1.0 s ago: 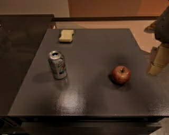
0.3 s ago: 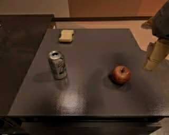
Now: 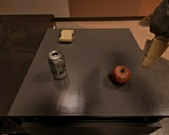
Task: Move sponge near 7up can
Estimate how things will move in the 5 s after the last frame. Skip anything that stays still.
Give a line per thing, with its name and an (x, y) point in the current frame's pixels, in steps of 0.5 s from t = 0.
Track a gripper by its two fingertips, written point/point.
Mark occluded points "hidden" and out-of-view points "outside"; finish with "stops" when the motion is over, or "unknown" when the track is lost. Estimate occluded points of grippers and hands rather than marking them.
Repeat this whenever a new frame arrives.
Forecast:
robot gripper: (143, 67)/(139, 24) (124, 54)/(123, 15) (110, 47)/(111, 12) (97, 42)/(101, 12) (88, 41)/(93, 14) (81, 40)/(88, 16) (76, 41)/(83, 20) (72, 42)/(79, 23) (67, 43)/(75, 27) (64, 44)/(71, 29) (64, 43)/(69, 32)

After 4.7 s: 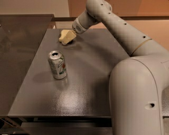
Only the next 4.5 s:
yellow sponge: (66, 36) (65, 37) (66, 36) (68, 34) (69, 36) (71, 42) (71, 47) (71, 52) (70, 57) (70, 60)
robot gripper: (64, 44)/(70, 30) (64, 42)/(68, 33) (66, 41)/(69, 34) (69, 40)/(71, 33) (72, 42)/(73, 34) (75, 47)/(74, 38) (77, 53)/(74, 43) (77, 58)/(74, 47) (77, 62)/(73, 51) (77, 66)/(72, 53)

